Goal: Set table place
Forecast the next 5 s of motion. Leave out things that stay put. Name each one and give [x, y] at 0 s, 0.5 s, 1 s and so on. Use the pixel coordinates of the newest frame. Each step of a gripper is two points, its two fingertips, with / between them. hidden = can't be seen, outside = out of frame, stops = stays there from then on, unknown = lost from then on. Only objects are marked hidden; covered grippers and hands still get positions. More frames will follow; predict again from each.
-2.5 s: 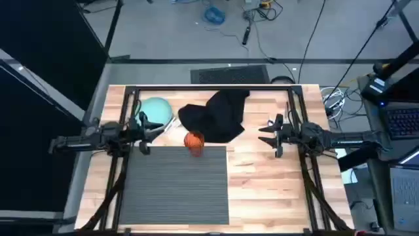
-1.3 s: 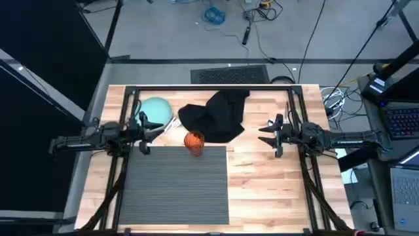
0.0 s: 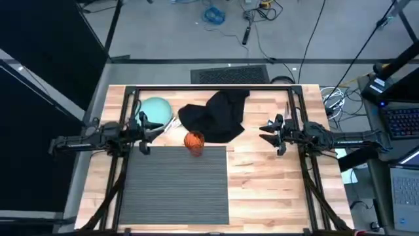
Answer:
gray ribbed placemat: [175, 186] [175, 186] [175, 186] [175, 186] [175, 186] [175, 186] [175, 186] [175, 186] [175, 186] [180, 186] [191, 188]
orange translucent cup: [194, 143] [194, 143] [194, 143] [194, 143] [194, 143] [194, 143] [194, 143] [194, 143] [194, 143] [199, 143] [210, 145]
left gripper: [164, 125]/[164, 130] [164, 124]/[164, 130] [144, 108]/[147, 111] [128, 92]/[133, 94] [140, 95]/[144, 97] [151, 97]/[155, 100] [156, 101]/[160, 105] [158, 104]/[162, 108] stops
right gripper: [259, 128]/[259, 135] [259, 128]/[259, 135] [272, 110]/[271, 117] [279, 95]/[278, 103] [249, 109]/[248, 116] [218, 123]/[218, 130] [216, 140]/[219, 147] [218, 153]/[222, 161] [219, 160]/[222, 165] [223, 165]/[225, 168] [232, 169]/[234, 172]

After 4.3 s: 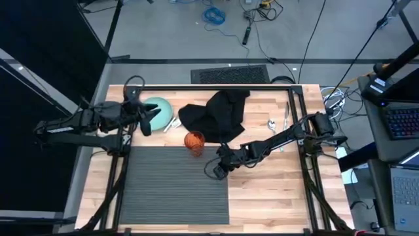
gray ribbed placemat: [175, 186] [187, 187] [198, 189] [207, 190] [211, 190] stops
orange translucent cup: [194, 143] [206, 144] [217, 145] [226, 146] [230, 145] [229, 146] [234, 149] stops
right gripper: [219, 164]/[221, 167] [229, 167]/[231, 170] [238, 171]/[240, 174] [246, 174]/[247, 176] [249, 176]/[251, 179] [248, 182]/[250, 184] [250, 187]/[252, 190] [251, 186]/[253, 189] [250, 183]/[252, 186] [248, 177]/[250, 180] [252, 162]/[254, 167]

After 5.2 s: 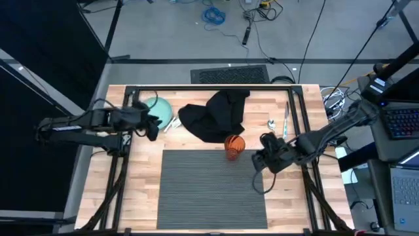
left gripper: [159, 117]/[162, 121] [145, 110]/[147, 116] [140, 95]/[141, 99] [139, 103]/[139, 108] [139, 109]/[138, 116] [142, 112]/[139, 117] [144, 114]/[140, 118] [145, 117]/[138, 120] [142, 118]/[139, 120] [144, 120]/[141, 122] [149, 120]/[146, 122]
right gripper: [255, 155]/[257, 161] [259, 139]/[255, 143] [258, 129]/[254, 135] stops

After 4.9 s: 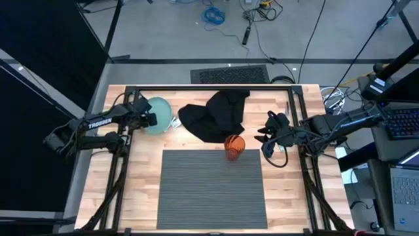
mint green plate: [156, 115] [167, 118] [174, 116] [173, 127] [180, 155] [188, 186] [204, 197] [210, 205] stops
silver fork: [172, 122] [178, 124] stops
left gripper: [147, 121]/[145, 122] [154, 120]/[152, 121] [160, 115]/[157, 116] [158, 121]/[155, 123] [164, 146]/[161, 147] [172, 174]/[169, 176] [190, 186]/[187, 188] [197, 192]/[195, 194] [197, 190]/[195, 191] [198, 188]/[196, 190] [200, 188]/[197, 188]

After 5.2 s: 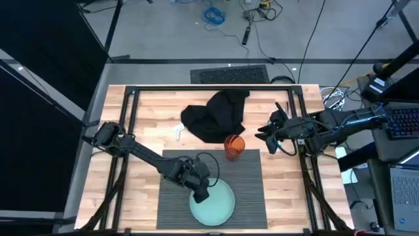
left gripper: [201, 187]/[197, 187] [204, 185]/[198, 185] [196, 149]/[190, 155] [196, 128]/[192, 134] [196, 102]/[190, 107] [197, 95]/[190, 102] [199, 96]/[191, 103] stops
right gripper: [257, 129]/[254, 135] [257, 129]/[254, 135] [257, 128]/[254, 135] [255, 118]/[252, 125] [240, 96]/[240, 104] [232, 94]/[232, 102] [230, 96]/[231, 104] [229, 98]/[230, 102] [226, 95]/[227, 98] [222, 90]/[222, 92] [217, 83]/[218, 85]

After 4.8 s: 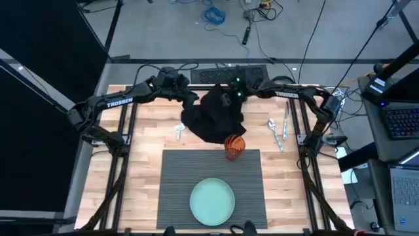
black cloth napkin: [214, 116] [211, 108] [210, 105] [211, 107] [213, 109] [216, 112] [224, 111] [224, 111] [224, 111] [224, 111] [217, 116]
left gripper: [199, 98]/[191, 105] [199, 98]/[193, 105] [203, 98]/[197, 104] [205, 96]/[200, 103] [204, 97]/[199, 104] [203, 99]/[199, 106] [204, 98]/[207, 104] [208, 100]/[209, 106] [210, 100]/[211, 104] [210, 100]/[210, 102] [202, 98]/[202, 100]
right gripper: [219, 87]/[220, 89] [213, 76]/[214, 78] [211, 73]/[212, 75] [213, 76]/[214, 78] [216, 79]/[217, 81] [219, 81]/[220, 83] [226, 79]/[227, 81] [226, 79]/[227, 81] [226, 79]/[227, 81] [225, 79]/[229, 84] [233, 79]/[236, 89]

